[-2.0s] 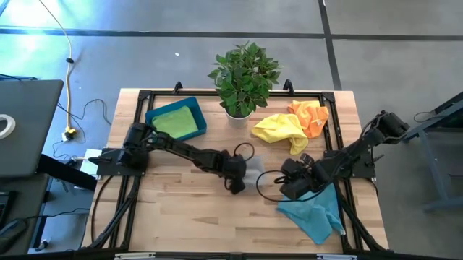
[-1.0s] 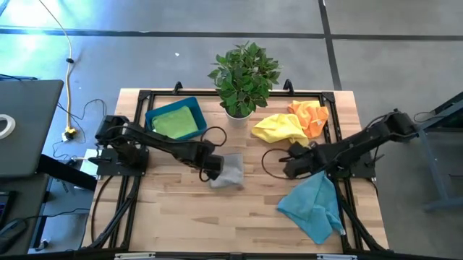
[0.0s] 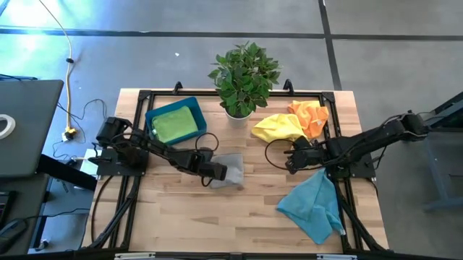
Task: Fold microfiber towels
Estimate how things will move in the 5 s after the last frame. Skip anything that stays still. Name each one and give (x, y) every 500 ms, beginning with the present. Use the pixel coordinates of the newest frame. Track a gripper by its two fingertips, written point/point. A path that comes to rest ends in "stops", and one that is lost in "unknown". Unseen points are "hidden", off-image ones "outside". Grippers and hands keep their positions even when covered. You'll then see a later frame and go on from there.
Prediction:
gray towel: (226, 170) (229, 169) (227, 160) (216, 133) (196, 113) (179, 117) (174, 121) stops
robot's left gripper: (208, 170)/(217, 173) (214, 165)/(218, 166) (215, 155)/(215, 155) (207, 129)/(207, 129) (189, 109)/(189, 109) (169, 113)/(169, 113) (162, 122)/(164, 123) (162, 127)/(169, 130) (165, 114)/(173, 118) (204, 134)/(210, 140) (228, 146)/(231, 154)
robot's right gripper: (288, 158)/(293, 153) (287, 156)/(293, 152) (287, 155)/(292, 151) (287, 154)/(292, 151) (286, 154)/(292, 151) (286, 153)/(292, 150) (286, 153)/(291, 150) (285, 153)/(290, 150) (283, 153)/(289, 150) (287, 143)/(293, 140) (288, 140)/(293, 135)

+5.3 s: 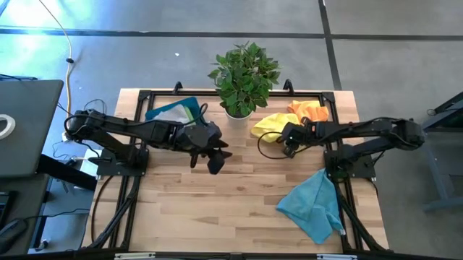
yellow towel: (281, 131) (281, 131) (281, 131) (279, 130) (268, 144) (257, 157) (253, 165) (247, 161) (243, 158) (244, 160) (244, 166)
robot's left gripper: (228, 146)/(232, 154) (228, 147)/(232, 154) (228, 149)/(231, 156) (227, 148)/(231, 155) (227, 149)/(230, 157) (222, 155)/(224, 164) (227, 158)/(228, 169) (224, 150)/(225, 159) (218, 144)/(220, 152) (222, 150)/(223, 154) (227, 172)/(227, 172)
robot's right gripper: (287, 140)/(291, 135) (281, 143)/(281, 143) (275, 142)/(277, 138) (284, 136)/(285, 128) (280, 146)/(280, 145) (259, 158)/(259, 158) (254, 155)/(254, 155) (244, 149)/(244, 149) (242, 145)/(242, 145) (244, 146)/(244, 146) (256, 149)/(259, 143)

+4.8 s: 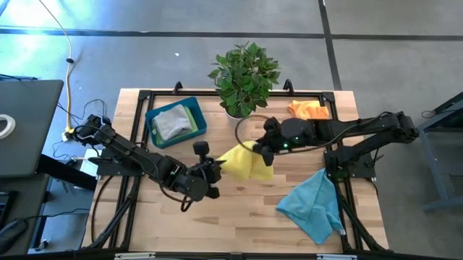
yellow towel: (246, 161) (241, 174) (239, 172) (237, 169) (234, 169) stops
robot's left gripper: (227, 161)/(227, 162) (230, 165)/(230, 165) (220, 148)/(220, 148) (215, 152)/(215, 152) (225, 155)/(225, 155) (228, 150)/(228, 150) (228, 155)/(228, 155) (228, 160)/(228, 160) (228, 157)/(228, 157) (227, 154)/(227, 154) (227, 151)/(227, 151)
robot's right gripper: (248, 148)/(250, 145) (258, 153)/(260, 146) (255, 176)/(256, 169) (255, 186)/(255, 179) (237, 179)/(238, 172) (226, 160)/(229, 153) (232, 148)/(237, 142) (232, 154)/(235, 148) stops

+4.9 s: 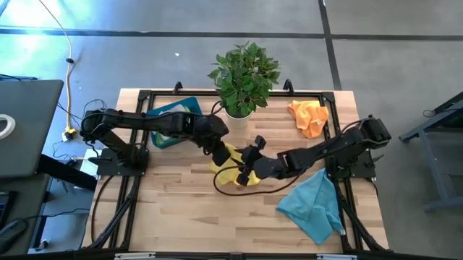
yellow towel: (234, 165) (235, 165) (236, 165) (236, 167) (237, 169) (237, 170) (237, 172) (238, 174) (240, 175) stops
robot's left gripper: (227, 151)/(227, 151) (229, 151)/(229, 151) (230, 151)/(230, 151) (232, 158)/(232, 158) (231, 164)/(231, 164) (230, 164)/(230, 164) (230, 165)/(231, 167) (238, 173)/(238, 175) (236, 177)/(236, 179) (235, 184)/(235, 186) (227, 186)/(227, 188)
robot's right gripper: (231, 157)/(235, 150) (232, 152)/(236, 146) (236, 148)/(240, 142) (237, 151)/(241, 144) (239, 153)/(243, 148) (239, 157)/(240, 157) (243, 171)/(243, 171) (249, 184)/(249, 184) (256, 185)/(256, 185) (258, 175)/(258, 175) (258, 175)/(258, 175)

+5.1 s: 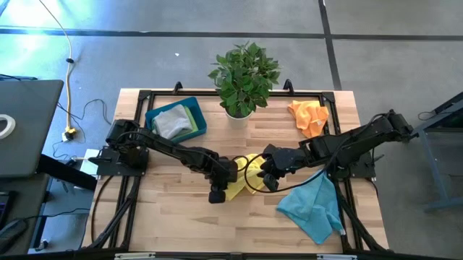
yellow towel: (242, 176) (242, 175) (241, 174) (239, 171) (240, 163) (243, 145) (244, 143) (244, 155) (243, 134) (240, 143) (237, 163)
robot's left gripper: (227, 187)/(227, 188) (224, 185)/(224, 185) (217, 181)/(217, 181) (205, 165)/(205, 165) (209, 148)/(209, 148) (215, 113)/(215, 113) (216, 139)/(216, 139) (215, 131)/(215, 131) (211, 103)/(211, 103) (210, 148)/(210, 148) (203, 183)/(203, 183)
robot's right gripper: (258, 175)/(258, 175) (261, 175)/(261, 175) (262, 175)/(262, 175) (262, 172)/(262, 172) (270, 153)/(270, 153) (271, 126)/(271, 126) (265, 140)/(265, 140) (266, 138)/(266, 138) (270, 113)/(270, 113) (269, 149)/(269, 149) (261, 189)/(261, 189)

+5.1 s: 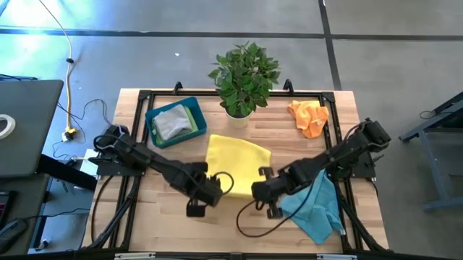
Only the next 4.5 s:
yellow towel: (236, 167) (235, 175) (233, 182) (232, 180) (232, 178) (231, 176) stops
robot's left gripper: (203, 192)/(203, 192) (208, 201)/(208, 201) (209, 180)/(209, 180) (211, 162)/(211, 162) (211, 157)/(211, 157) (205, 156)/(205, 157) (202, 157)/(202, 158) (193, 153)/(192, 159) (203, 171)/(204, 177) (203, 171)/(205, 177)
robot's right gripper: (259, 197)/(259, 197) (261, 207)/(261, 207) (260, 185)/(260, 185) (259, 175)/(259, 175) (258, 167)/(258, 166) (258, 164)/(258, 164) (259, 166)/(259, 159) (262, 165)/(264, 158) (254, 178)/(258, 172) (250, 181)/(254, 177)

